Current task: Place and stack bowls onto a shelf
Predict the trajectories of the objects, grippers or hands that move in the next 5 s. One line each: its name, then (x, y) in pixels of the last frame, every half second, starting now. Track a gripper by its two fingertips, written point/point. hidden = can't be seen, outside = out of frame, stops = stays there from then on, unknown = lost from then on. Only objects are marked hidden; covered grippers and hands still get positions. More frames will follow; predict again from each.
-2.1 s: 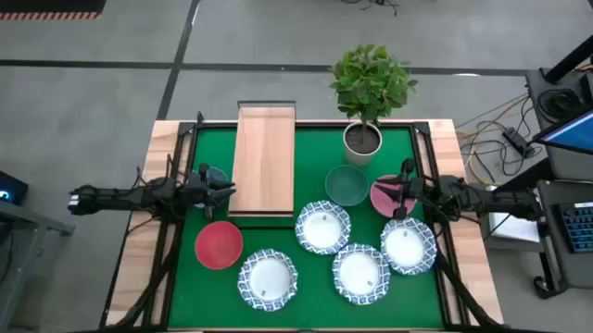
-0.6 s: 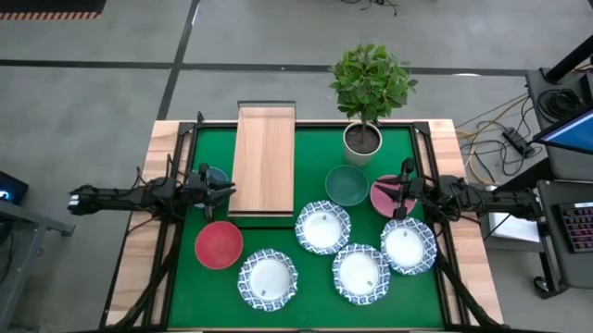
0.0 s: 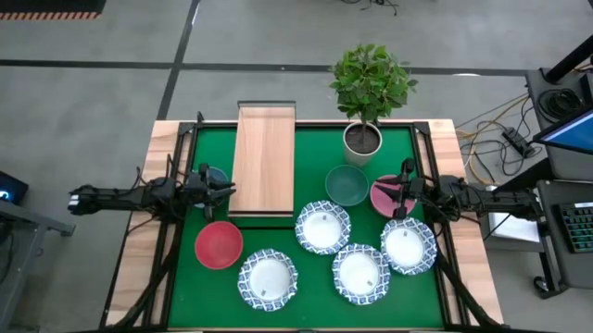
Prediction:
robot's left gripper: (235, 185)/(236, 189) (235, 185)/(236, 189) (235, 185)/(236, 189) (229, 177)/(229, 181) (212, 162)/(211, 166) (211, 161)/(210, 165) (211, 166)/(210, 170) stops
robot's right gripper: (372, 187)/(373, 184) (372, 187)/(373, 184) (372, 187)/(373, 184) (380, 178)/(379, 176) (364, 175)/(364, 172) (330, 203)/(330, 200) (321, 240)/(321, 236) (345, 212)/(346, 209) (379, 199)/(381, 197) (377, 203)/(382, 199) (374, 208)/(380, 202)

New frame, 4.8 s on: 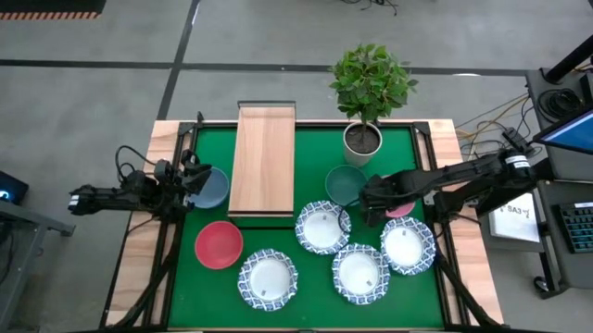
pink bowl: (393, 196) (393, 196) (377, 189) (362, 183) (318, 170) (276, 165) (262, 171) stops
robot's left gripper: (211, 166)/(211, 170) (211, 166)/(211, 170) (211, 166)/(211, 170) (211, 166)/(211, 170) (211, 166)/(211, 170) (210, 165)/(210, 170) (209, 165)/(209, 169) (208, 171)/(206, 176) (223, 197)/(221, 200) (233, 236)/(232, 238) (207, 265)/(208, 271)
robot's right gripper: (374, 208)/(381, 202) (373, 208)/(377, 203) (378, 202)/(378, 202) (357, 202)/(357, 202) (306, 194)/(306, 194) (277, 190)/(277, 190) (271, 193)/(270, 186) (292, 208)/(291, 200) (315, 234)/(315, 226) (330, 233)/(330, 226) (332, 236)/(332, 229)

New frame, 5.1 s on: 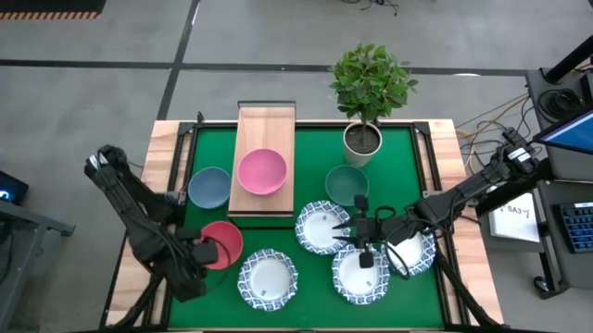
red bowl: (219, 245) (216, 247) (214, 250) (215, 256) (245, 254) (255, 177) (258, 157) (258, 169) stops
robot's left gripper: (208, 266)/(208, 273) (218, 265)/(220, 275) (220, 271)/(220, 274) (216, 288)/(216, 288) (237, 287)/(237, 287) (257, 204)/(257, 204) (259, 185)/(259, 185) (260, 187)/(260, 190) (272, 182)/(272, 189) (275, 181)/(276, 188) (277, 181)/(278, 187)

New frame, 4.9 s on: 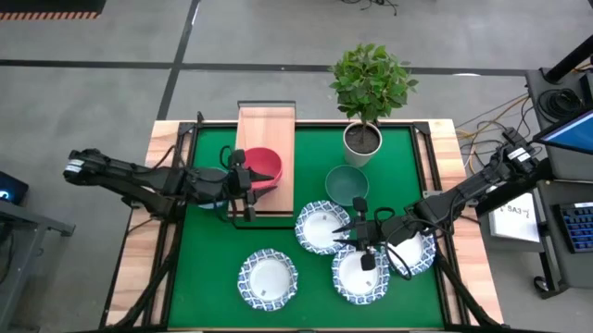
robot's left gripper: (276, 179)/(277, 186) (283, 187)/(284, 193) (275, 178)/(277, 184) (274, 179)/(276, 185) (278, 215)/(278, 223) (260, 263)/(258, 270) (240, 228)/(238, 235) stops
robot's right gripper: (333, 240)/(332, 234) (333, 240)/(332, 234) (333, 240)/(332, 234) (333, 240)/(332, 234) (331, 242)/(330, 237) (319, 255)/(319, 249) (319, 251)/(320, 246) (318, 251)/(320, 246) (314, 244)/(315, 239) stops

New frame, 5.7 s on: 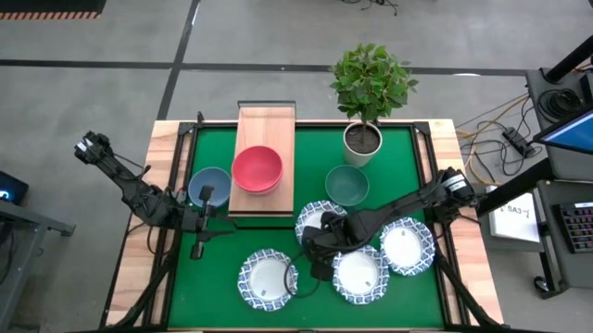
blue and white plate: (322, 228) (322, 228) (322, 229) (311, 230) (300, 202) (286, 130) (285, 113) (281, 119) (276, 124) (272, 129) (272, 129)
robot's left gripper: (237, 225)/(235, 232) (237, 225)/(235, 232) (236, 224)/(235, 232) (235, 223)/(234, 230) (230, 217)/(228, 225) (225, 194)/(226, 201) (216, 184)/(217, 192) (217, 185)/(217, 192) (217, 185)/(218, 193) (218, 186)/(219, 194) (223, 191)/(223, 198)
robot's right gripper: (313, 253)/(314, 248) (312, 257)/(314, 249) (316, 251)/(316, 250) (316, 255)/(316, 255) (305, 225)/(305, 225) (286, 149)/(286, 149) (284, 132)/(284, 132) (280, 137)/(280, 137) (276, 140)/(278, 135) stops

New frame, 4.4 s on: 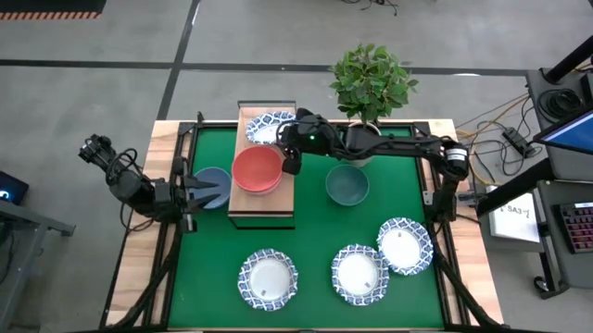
robot's left gripper: (218, 186)/(219, 194) (222, 190)/(222, 197) (224, 192)/(225, 199) (225, 192)/(225, 200) (224, 192)/(225, 199) (222, 183)/(223, 187) (207, 210)/(208, 213) (213, 209)/(215, 218) (213, 202)/(216, 210) (214, 205)/(216, 211) (212, 210)/(212, 210)
robot's right gripper: (275, 142)/(278, 134) (273, 143)/(276, 135) (290, 146)/(291, 141) (297, 145)/(297, 145) (295, 142)/(295, 142) (303, 195)/(303, 195) (319, 242)/(319, 242) (328, 250)/(328, 250) (334, 245)/(334, 245) stops

